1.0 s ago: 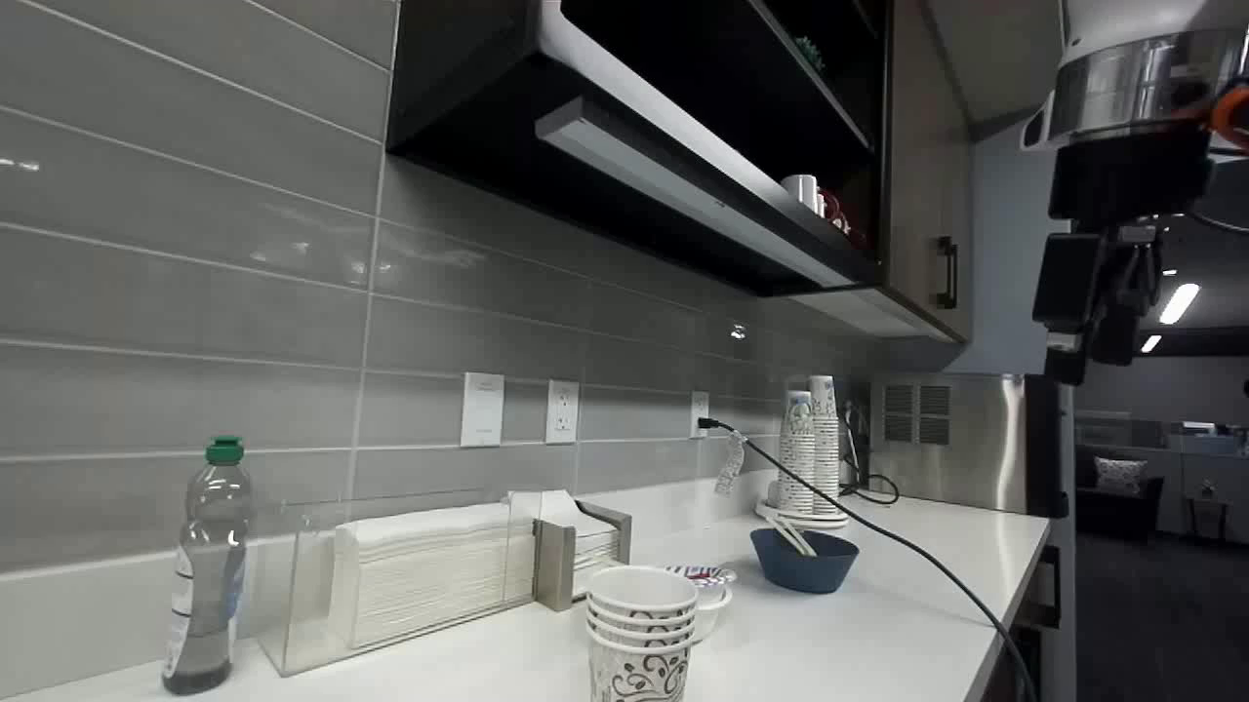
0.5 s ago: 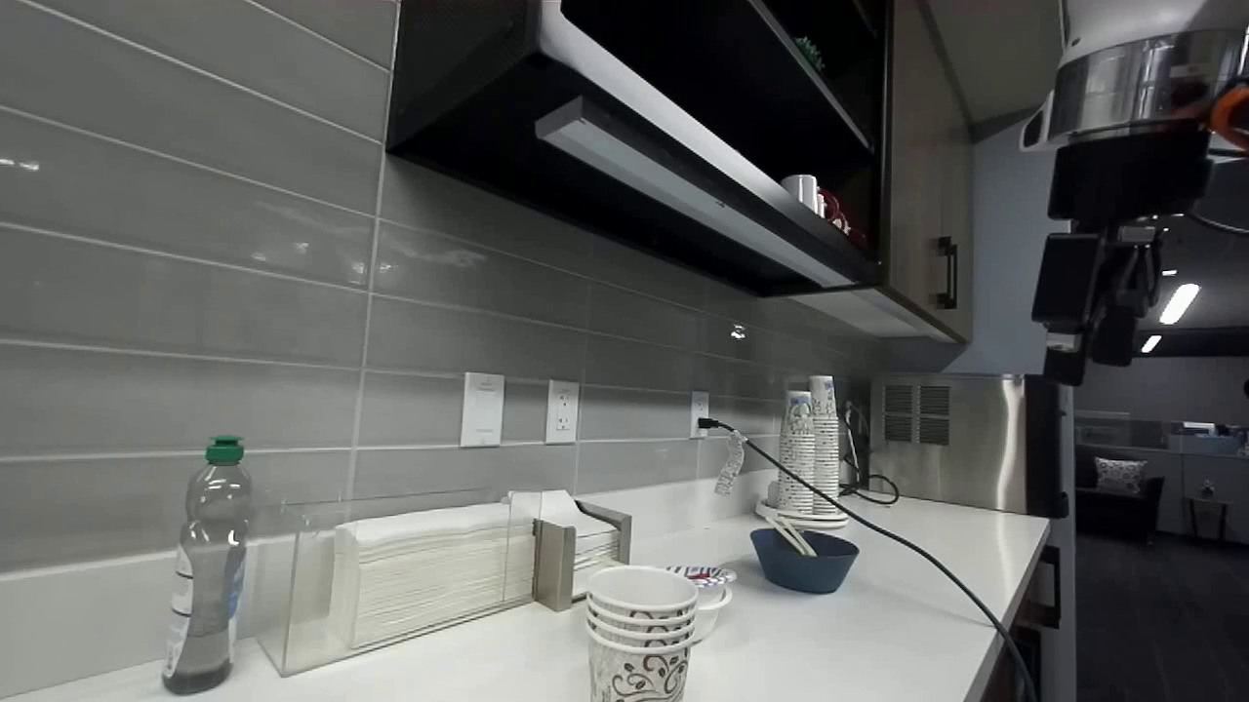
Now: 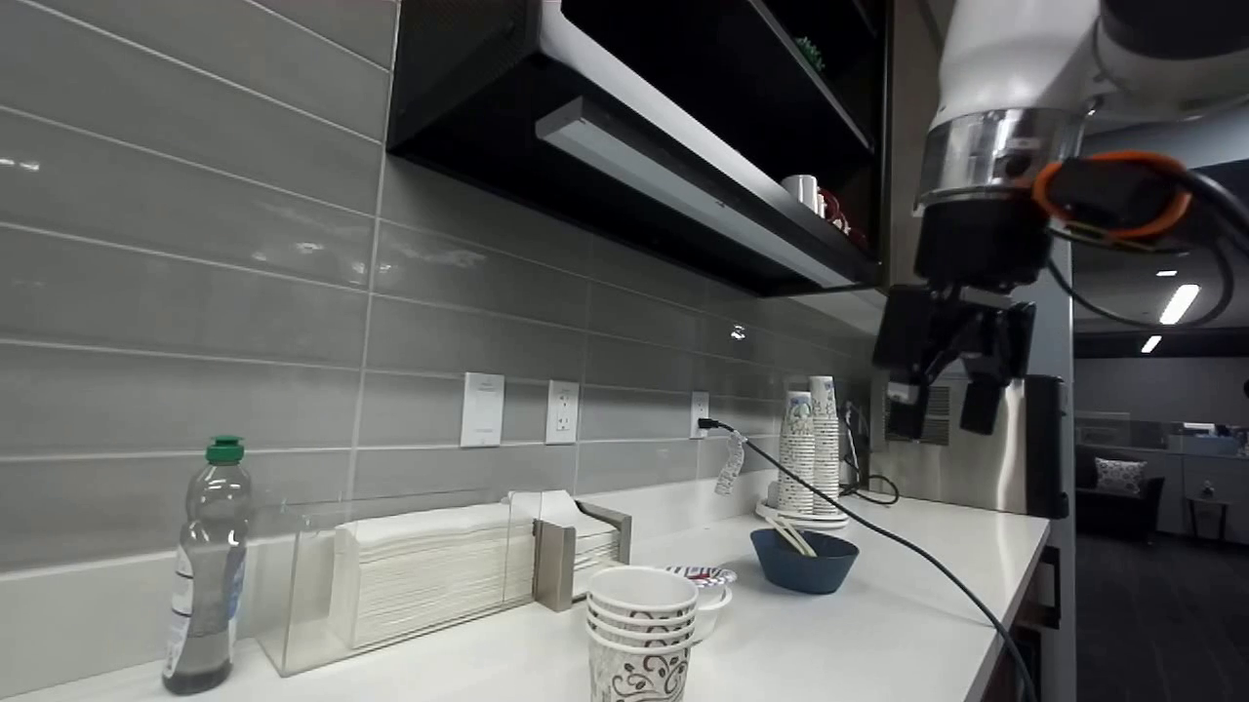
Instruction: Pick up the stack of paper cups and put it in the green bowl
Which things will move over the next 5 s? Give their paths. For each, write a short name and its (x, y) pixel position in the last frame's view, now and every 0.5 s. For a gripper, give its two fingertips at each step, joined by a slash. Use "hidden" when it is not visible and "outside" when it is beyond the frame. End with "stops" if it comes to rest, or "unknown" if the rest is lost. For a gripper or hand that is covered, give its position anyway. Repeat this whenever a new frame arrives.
stack of patterned paper cups: (640, 655) (640, 655) (640, 655) (640, 655) (640, 655) (640, 655) (637, 653) (634, 619) (639, 608) (678, 536) (722, 484)
gripper: (974, 428)/(906, 432) (879, 514)/(788, 524) (857, 518)/(760, 517) (759, 581)/(657, 560) (720, 594)/(636, 576) (707, 608)/(667, 601) (693, 607)/(682, 606) (684, 573)/(680, 573) (689, 558)/(684, 557) (728, 487)/(724, 486) (760, 451)/(756, 450)

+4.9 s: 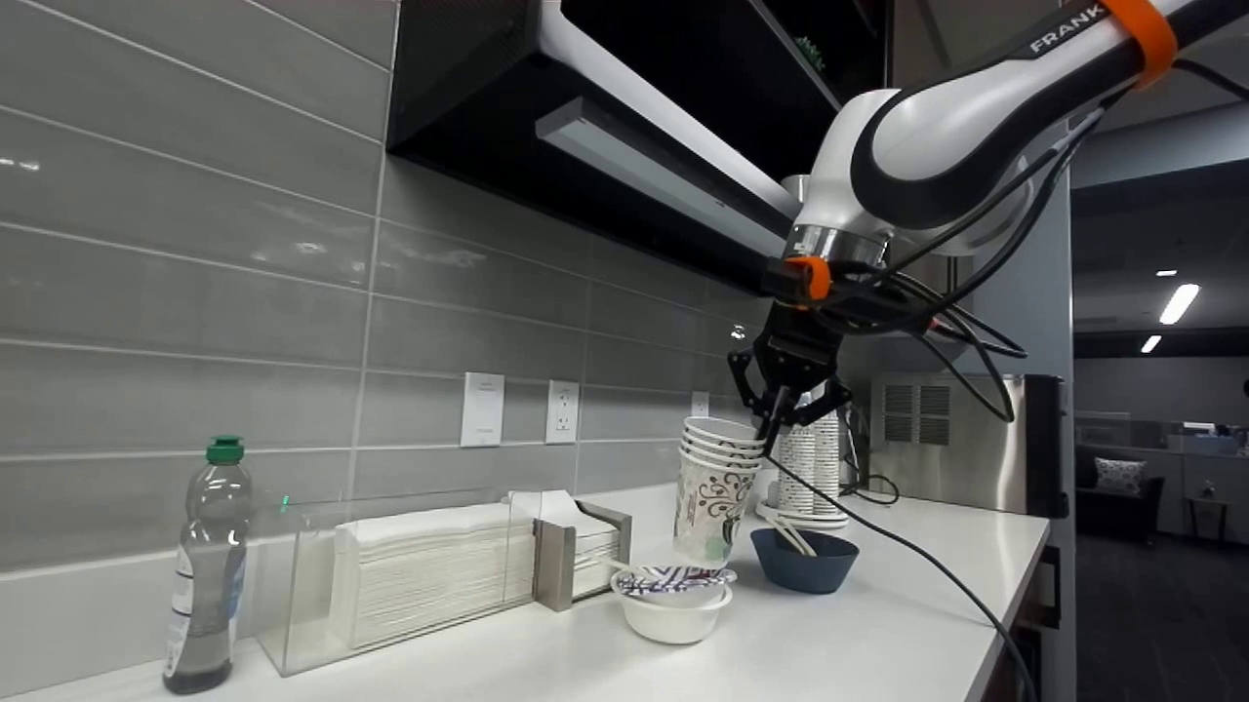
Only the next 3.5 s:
stack of patterned paper cups: (714, 487) (769, 462) (779, 478) (786, 498) (792, 516) (792, 521) stops
gripper: (761, 452)/(757, 450) (804, 436)/(801, 435) (831, 457)/(829, 456) (818, 477)/(816, 476) (811, 488)/(810, 487) (811, 502)/(810, 501) (813, 497)/(798, 488) (809, 430)/(773, 412)

